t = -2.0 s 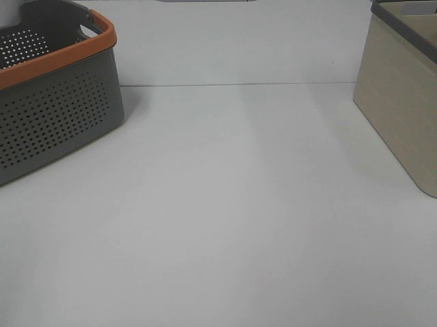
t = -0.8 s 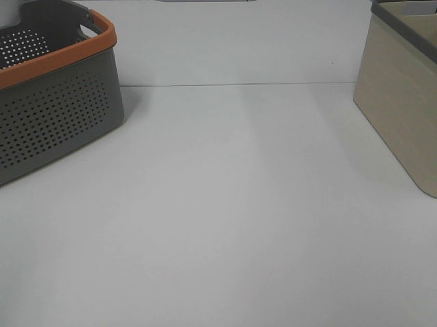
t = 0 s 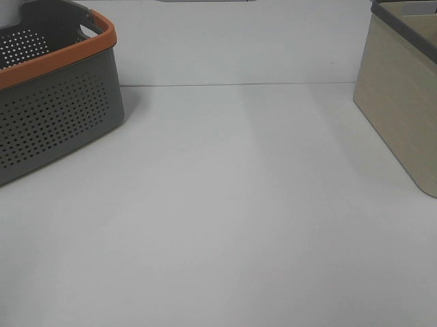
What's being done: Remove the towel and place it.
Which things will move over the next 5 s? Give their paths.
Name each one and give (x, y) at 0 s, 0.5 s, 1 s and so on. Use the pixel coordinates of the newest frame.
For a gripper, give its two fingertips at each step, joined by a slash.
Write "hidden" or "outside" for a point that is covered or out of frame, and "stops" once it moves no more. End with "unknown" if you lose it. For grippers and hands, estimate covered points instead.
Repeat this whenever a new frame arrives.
left gripper: outside outside outside outside outside outside outside outside (17, 54)/(0, 57) (21, 66)/(0, 69) (7, 74)/(0, 76)

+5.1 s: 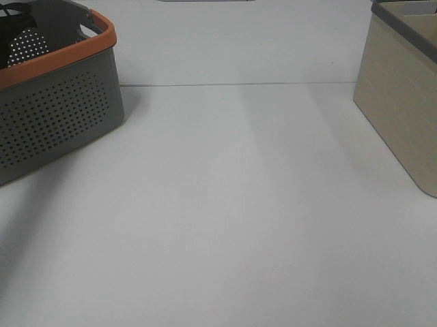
dark grey towel: hidden hidden (4, 53) (16, 42) (31, 18) (159, 13) (180, 58) (206, 103) (197, 114) stops
left gripper: (4, 75)/(0, 76) outside outside outside outside outside outside outside (197, 5)/(191, 5) stops
right gripper: outside outside outside outside outside outside outside outside outside (330, 128)/(367, 109) (253, 144)/(298, 129)

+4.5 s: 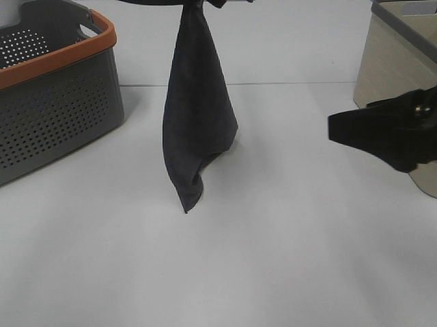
dark grey towel: (197, 114) (195, 115) (193, 116) (197, 108) (199, 103) (200, 101) (191, 94) (162, 87) (183, 82) (231, 76) (264, 65)
right gripper: (330, 128)/(367, 109) (248, 145)/(294, 131) (165, 162)/(220, 153) (153, 170)/(210, 163) (160, 179)/(206, 176) (170, 190)/(195, 189) (172, 185)/(181, 184) (155, 161)/(161, 161) (209, 110)/(214, 111) (302, 49)/(306, 50) outside

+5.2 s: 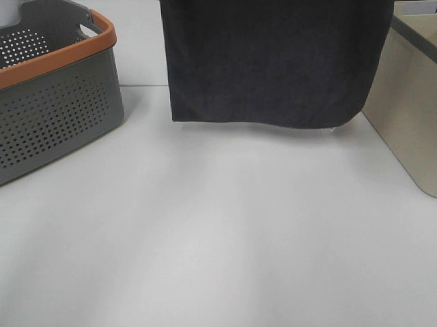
dark grey towel: (272, 59) (259, 49) (257, 66) (253, 104) (245, 132) (238, 146) (235, 161) stops
left gripper: outside outside (175, 47)/(171, 50) (165, 82)/(161, 86) (153, 121)/(149, 125) (145, 143)/(141, 146) (156, 151)/(137, 144) (160, 145)/(140, 137) (156, 73)/(137, 65) outside outside
right gripper: outside (333, 5)/(337, 5) (338, 33)/(341, 34) (330, 107)/(333, 110) (316, 166)/(318, 170) (304, 192)/(307, 195) (300, 210)/(306, 213) (330, 226)/(330, 197) (325, 155)/(320, 133) outside outside

